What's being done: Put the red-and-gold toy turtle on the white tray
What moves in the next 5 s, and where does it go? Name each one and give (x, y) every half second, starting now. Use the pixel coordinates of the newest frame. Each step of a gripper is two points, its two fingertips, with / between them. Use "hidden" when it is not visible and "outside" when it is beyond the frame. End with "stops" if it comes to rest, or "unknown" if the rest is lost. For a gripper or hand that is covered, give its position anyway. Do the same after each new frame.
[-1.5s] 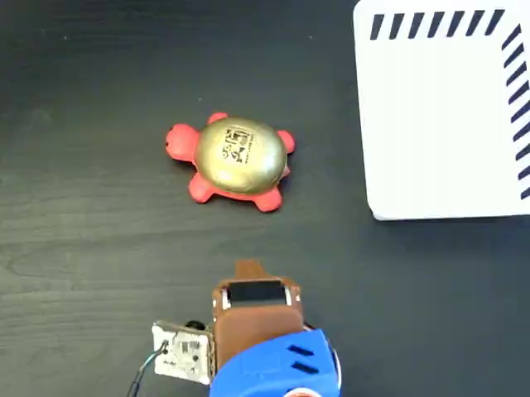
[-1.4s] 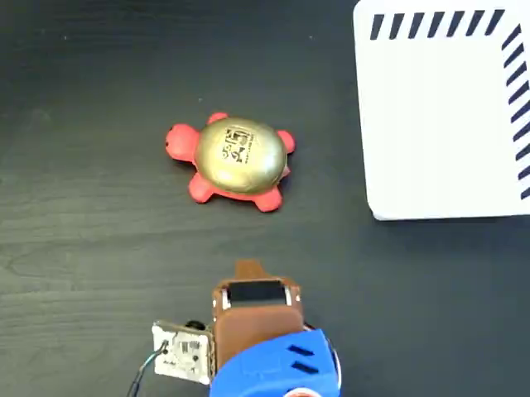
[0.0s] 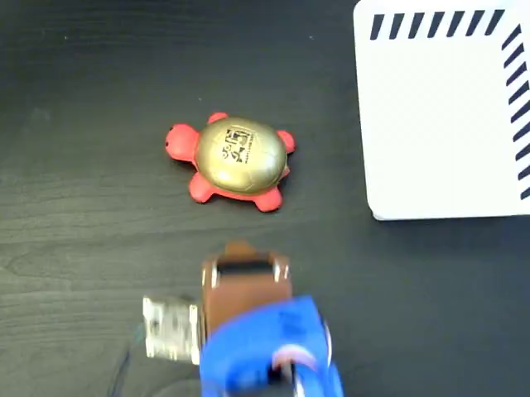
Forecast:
red-and-gold toy turtle: (234, 160) hidden hidden hidden (234, 160) (234, 160) (234, 160) (234, 156) (234, 147) (238, 129) (318, 115)
brown robot gripper: (238, 242)/(239, 251) (234, 206)/(238, 234) (230, 170)/(236, 217) (226, 135)/(235, 201) (221, 117)/(231, 197) (220, 115)/(231, 197) (225, 117)/(235, 195) (229, 116)/(238, 190) (231, 109)/(240, 180) (234, 96)/(240, 170) (322, 80)/(319, 155)

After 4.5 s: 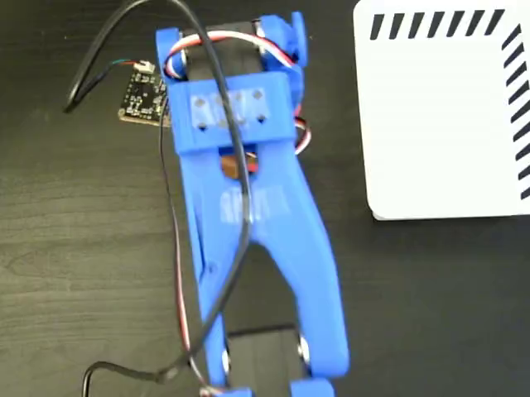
red-and-gold toy turtle: (238, 127) (325, 114) (439, 98) (449, 73) (457, 84) (457, 82) (438, 103) stops
brown robot gripper: (234, 94)/(239, 170) (330, 79)/(326, 154) (455, 66)/(441, 142) (464, 41)/(445, 115) (472, 54)/(454, 129) (476, 43)/(455, 133) (479, 36)/(455, 136) (479, 38)/(454, 127) (490, 7)/(469, 54) (335, 66)/(327, 96) (203, 127)/(207, 141)

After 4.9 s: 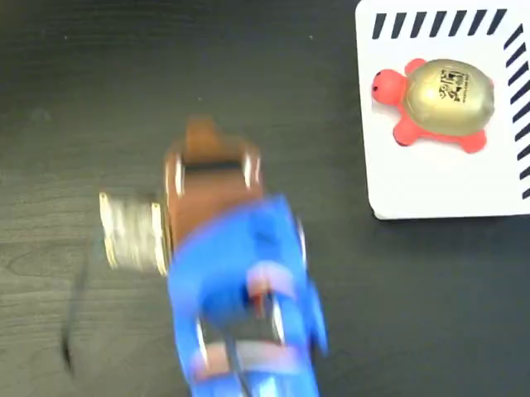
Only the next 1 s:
brown robot gripper: (200, 118)/(205, 132) (221, 185)/(224, 196) (242, 252)/(244, 259)

